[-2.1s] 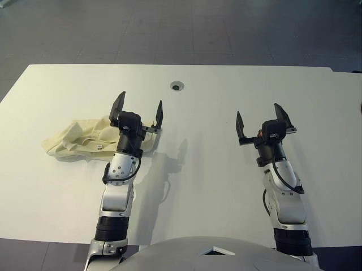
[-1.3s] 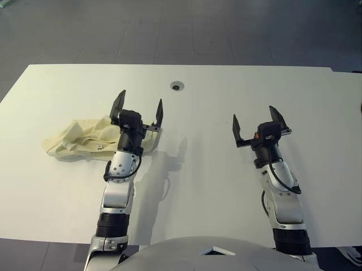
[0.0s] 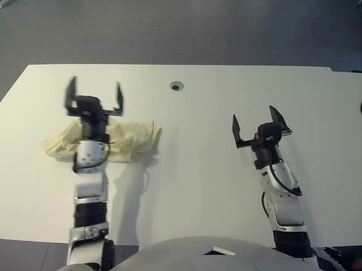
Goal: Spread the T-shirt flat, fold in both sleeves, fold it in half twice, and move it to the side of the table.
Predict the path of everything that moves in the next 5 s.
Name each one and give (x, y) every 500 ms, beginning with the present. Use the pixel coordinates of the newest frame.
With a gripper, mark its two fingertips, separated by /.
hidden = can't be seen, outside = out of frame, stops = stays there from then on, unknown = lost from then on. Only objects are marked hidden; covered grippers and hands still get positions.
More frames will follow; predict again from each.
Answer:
pale yellow T-shirt: (103, 139) (103, 139) (110, 140) (130, 143) (174, 156) (191, 172) (193, 178) (195, 184) stops
left gripper: (75, 76)/(118, 82) (10, 82)/(53, 95) (51, 100)/(74, 125) (75, 106)/(97, 130) (120, 112)/(143, 129) (132, 126)/(157, 141) (127, 123)/(158, 136) (123, 120)/(158, 130) (135, 123)/(167, 141) (147, 126)/(175, 152) (159, 129)/(183, 163)
right gripper: (234, 114)/(270, 106) (234, 116)/(271, 108) (235, 116)/(272, 108) (236, 110)/(274, 102) (246, 103)/(285, 93) (249, 120)/(283, 102) (241, 169)/(262, 141) (234, 217)/(242, 180) (234, 211)/(239, 180) (234, 204)/(236, 180) (234, 198)/(233, 180)

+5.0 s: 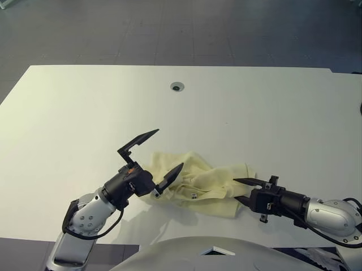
pale yellow T-shirt: (196, 185) (196, 185) (196, 185) (196, 184) (196, 183) (196, 149) (195, 114) (196, 79) (198, 44) (197, 50) (194, 99)
left gripper: (159, 129)/(183, 163) (172, 158)/(175, 198) (178, 175)/(169, 209) (179, 181)/(173, 198) (175, 187)/(173, 191) (168, 126)/(167, 132) (161, 66)/(162, 72) outside outside outside (163, 91)/(161, 95)
right gripper: (234, 198)/(233, 180) (238, 195)/(234, 187) (239, 193)/(235, 186) (239, 193)/(236, 185) (240, 191)/(237, 184) (244, 136)/(244, 129) (248, 80)/(251, 73) outside outside outside (238, 93)/(235, 86)

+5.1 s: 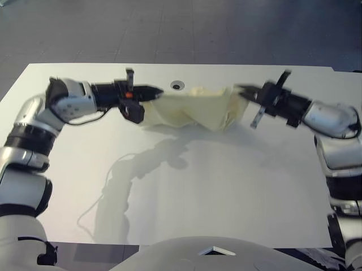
pale yellow T-shirt: (193, 108) (200, 138) (204, 158) (204, 162) (204, 167) (204, 168) (203, 171) (204, 178) stops
left gripper: (163, 91)/(161, 95) (167, 157)/(164, 161) (166, 187)/(163, 194) (160, 163)/(158, 180) (154, 139)/(152, 165) (146, 136)/(142, 166) (138, 142)/(133, 172) (139, 120)/(139, 155) (146, 97)/(154, 127) (155, 95)/(165, 121) (159, 93)/(166, 119)
right gripper: (238, 93)/(235, 86) (241, 165)/(241, 159) (245, 203)/(247, 195) (250, 193)/(251, 175) (255, 182)/(255, 155) (262, 180)/(260, 149) (266, 186)/(263, 154) (259, 182)/(260, 148) (242, 133)/(256, 104) (223, 109)/(242, 88) (221, 108)/(239, 90)

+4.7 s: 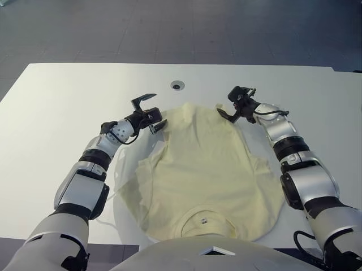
left gripper: (156, 94)/(167, 120) (161, 92)/(165, 119) (163, 89)/(164, 116) (165, 85)/(164, 112) (162, 62)/(166, 95) (126, 73)/(148, 100) (111, 166)/(135, 172) (114, 172)/(136, 178) (118, 178)/(137, 185) (122, 183)/(138, 189) (128, 185)/(135, 187)
right gripper: (217, 108)/(235, 90) (223, 107)/(242, 89) (231, 106)/(251, 87) (237, 103)/(260, 85) (239, 89)/(266, 73) (239, 86)/(269, 72) (240, 116)/(270, 104) (238, 117)/(268, 105) (235, 119)/(266, 105) stops

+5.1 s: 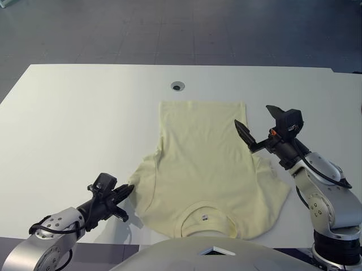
left gripper: (129, 185)/(134, 185) (139, 167)/(144, 168) (168, 183)/(172, 187) (158, 152)/(170, 172) (144, 144)/(157, 174) (152, 168)/(160, 200) (158, 177)/(163, 211) (154, 170)/(160, 204) (152, 155)/(166, 189) (149, 152)/(164, 185) (149, 152)/(165, 185)
right gripper: (235, 119)/(266, 106) (235, 120)/(266, 107) (235, 121)/(265, 108) (232, 123)/(262, 110) (231, 125)/(261, 111) (231, 125)/(261, 111) (233, 125)/(263, 112) (246, 137)/(275, 128) (264, 176)/(288, 171) (276, 195)/(287, 192) (275, 192)/(279, 191)

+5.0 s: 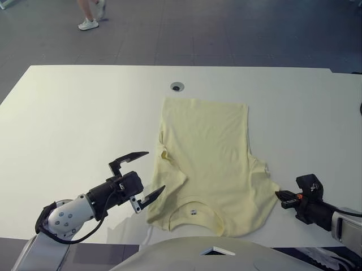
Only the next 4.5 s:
pale yellow T-shirt: (208, 169) (206, 168) (204, 168) (201, 168) stops
left gripper: (149, 152)/(165, 185) (150, 151)/(167, 184) (152, 151)/(168, 183) (153, 152)/(168, 185) (153, 152)/(168, 185) (152, 152)/(167, 185) (151, 152)/(166, 184) (150, 155)/(164, 187) (148, 169)/(155, 203) (146, 183)/(146, 219)
right gripper: (275, 192)/(279, 191) (270, 175)/(274, 174) (243, 177)/(247, 174) (220, 183)/(224, 181) (227, 172)/(234, 165) (230, 192)/(237, 175) (232, 213)/(241, 185) (236, 229)/(244, 194) (245, 231)/(246, 196) (255, 234)/(248, 198)

